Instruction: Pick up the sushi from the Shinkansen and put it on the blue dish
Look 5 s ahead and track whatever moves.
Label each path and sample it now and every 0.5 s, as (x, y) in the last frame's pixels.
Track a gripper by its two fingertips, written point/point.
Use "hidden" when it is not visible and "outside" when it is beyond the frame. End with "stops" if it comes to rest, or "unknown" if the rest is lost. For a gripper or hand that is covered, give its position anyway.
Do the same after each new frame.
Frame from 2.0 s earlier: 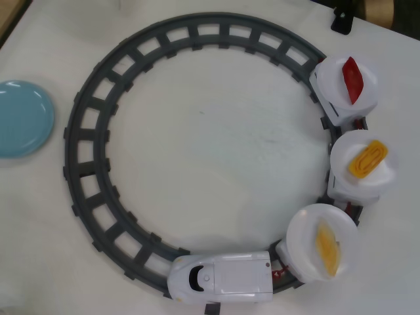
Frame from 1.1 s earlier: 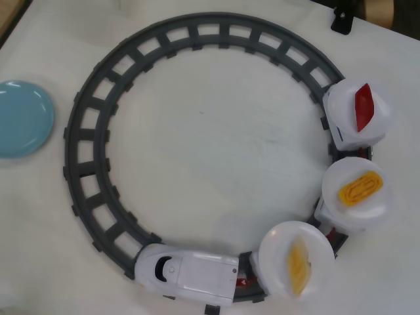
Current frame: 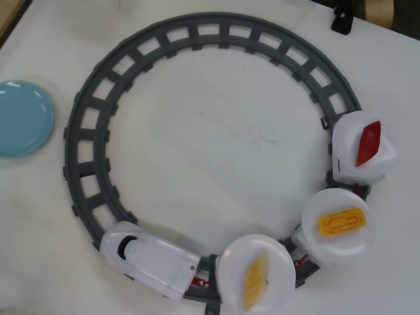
pale orange shrimp sushi: (256, 281) (234, 284) (213, 283) (193, 278) (174, 272) (154, 266) (138, 253) (123, 240) (108, 226) (96, 211) (86, 195)
yellow egg sushi: (342, 222) (329, 235) (315, 247) (298, 255) (280, 262) (263, 270) (243, 272) (223, 272) (203, 273) (183, 268) (164, 262)
red tuna sushi: (369, 143) (368, 160) (364, 177) (357, 192) (349, 207) (340, 222) (327, 234) (313, 245) (299, 257) (281, 265) (263, 271)
white Shinkansen toy engine: (150, 260) (136, 249) (122, 237) (112, 223) (103, 209) (94, 195) (89, 178) (85, 162) (82, 145) (82, 129) (83, 113)
train car with white plate: (256, 274) (236, 277) (216, 276) (197, 272) (179, 268) (161, 263) (145, 253) (130, 243) (116, 232) (104, 218) (93, 203)
train car with white plate: (337, 226) (324, 239) (310, 251) (293, 258) (276, 266) (259, 273) (240, 274) (221, 275) (201, 275) (182, 270) (163, 264)
train car with white plate: (364, 146) (363, 163) (360, 180) (353, 194) (346, 209) (338, 223) (326, 235) (312, 246) (298, 258) (281, 265) (263, 272)
white robot gripper: outside outside outside outside outside (89, 241)/(81, 205) (91, 242)/(83, 205) (94, 242)/(86, 205) (97, 243)/(89, 205) (88, 232)/(81, 193) (80, 216)/(72, 179)

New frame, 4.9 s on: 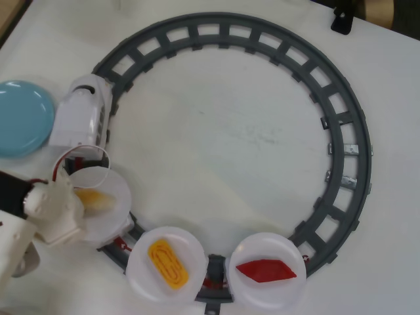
pale orange shrimp sushi: (88, 199) (79, 180) (88, 184) (21, 99) (5, 94) (4, 104) stops
yellow egg sushi: (168, 264) (150, 256) (140, 250) (125, 238) (111, 225) (98, 210) (88, 194) (82, 177) (77, 160) (75, 142) (75, 125)
red tuna sushi: (266, 270) (247, 274) (236, 276) (215, 276) (196, 273) (176, 268) (157, 261) (140, 251) (125, 240) (111, 226) (98, 211)
white Shinkansen toy engine: (83, 116) (87, 102) (90, 95) (98, 83) (106, 71) (117, 60) (129, 50) (142, 41) (156, 34) (171, 28) (186, 23)
train car with white plate: (95, 206) (86, 190) (83, 180) (78, 164) (76, 146) (77, 129) (79, 113) (85, 98) (92, 84) (101, 70) (111, 58)
train car with white plate: (167, 265) (150, 258) (140, 253) (125, 241) (111, 228) (99, 214) (90, 198) (83, 182) (78, 165) (76, 148) (76, 132)
train car with white plate: (267, 271) (248, 276) (237, 277) (216, 277) (196, 275) (177, 270) (159, 263) (142, 254) (127, 243) (113, 230) (101, 216)
white robot gripper: (79, 220)/(72, 181) (84, 200)/(76, 169) (87, 196)/(78, 175) (19, 116)/(13, 90) (4, 113)/(2, 86) (3, 119)/(0, 94) (3, 124)/(0, 94) outside outside outside outside

